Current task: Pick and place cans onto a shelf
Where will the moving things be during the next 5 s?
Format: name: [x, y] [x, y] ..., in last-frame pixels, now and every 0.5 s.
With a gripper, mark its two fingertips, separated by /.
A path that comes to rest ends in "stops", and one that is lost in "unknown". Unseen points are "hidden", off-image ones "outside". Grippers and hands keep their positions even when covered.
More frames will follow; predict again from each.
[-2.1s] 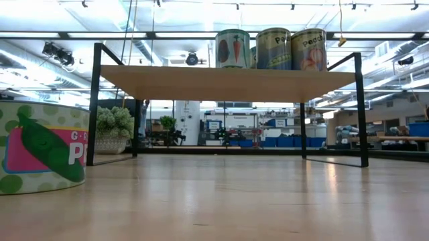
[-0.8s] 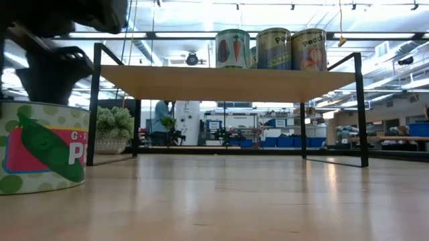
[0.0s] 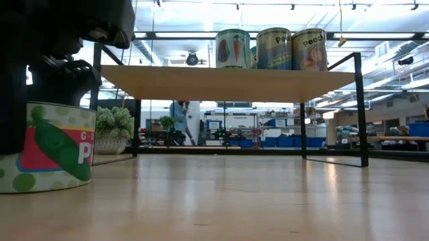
green peas can with polka dots: [46, 147] [76, 52] [144, 7] [179, 26] [184, 51] [184, 58] [183, 57] [182, 57] [189, 57] [199, 58] [204, 58]
robot's left gripper: [66, 153]/[24, 153] [106, 42]/outside outside [187, 43]/[164, 34] [192, 60]/[170, 55] [194, 62]/[170, 60] [192, 60]/[171, 54] [190, 46]/[171, 38] [179, 56]/[161, 53] [192, 53]/[180, 51] [200, 49]/[189, 47]

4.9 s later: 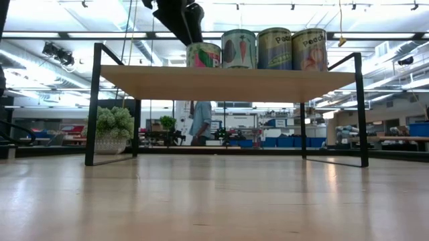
small teal can: hidden hidden hidden hidden hidden hidden hidden hidden hidden [3, 173] [18, 157]
robot's left gripper: [200, 49]/[190, 47] [192, 27]/[180, 16] outside outside outside outside outside outside outside outside outside

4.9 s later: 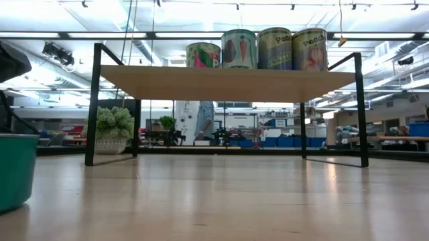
small teal can: [9, 173] [53, 95] [97, 16] [136, 2] [169, 11] [176, 63] hidden hidden hidden hidden hidden
robot's left gripper: outside [18, 117]/outside [84, 15]/outside outside [162, 22]/[162, 4] [176, 69]/[175, 60] [186, 77]/[180, 72] [199, 74]/[194, 71] [197, 77]/[191, 73] [193, 73]/[186, 68] [180, 38]/[180, 25]

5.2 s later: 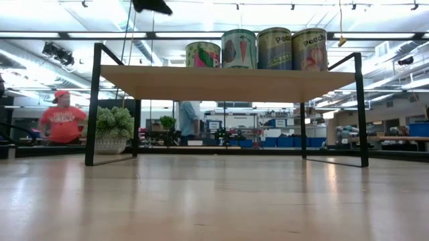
robot's left gripper: [170, 13]/outside outside outside [123, 0]/outside [116, 6]/outside [117, 27]/[113, 12] [120, 63]/[120, 50] [119, 67]/[120, 55] [116, 70]/[116, 57] [114, 77]/[115, 65] [114, 77]/[115, 65]
robot's right gripper: outside outside outside outside outside/[314, 19] [312, 15]/[321, 46] [320, 33]/[326, 65] [332, 36]/[334, 68] [332, 35]/[335, 65] [333, 50]/[336, 70] [333, 51]/[335, 66]

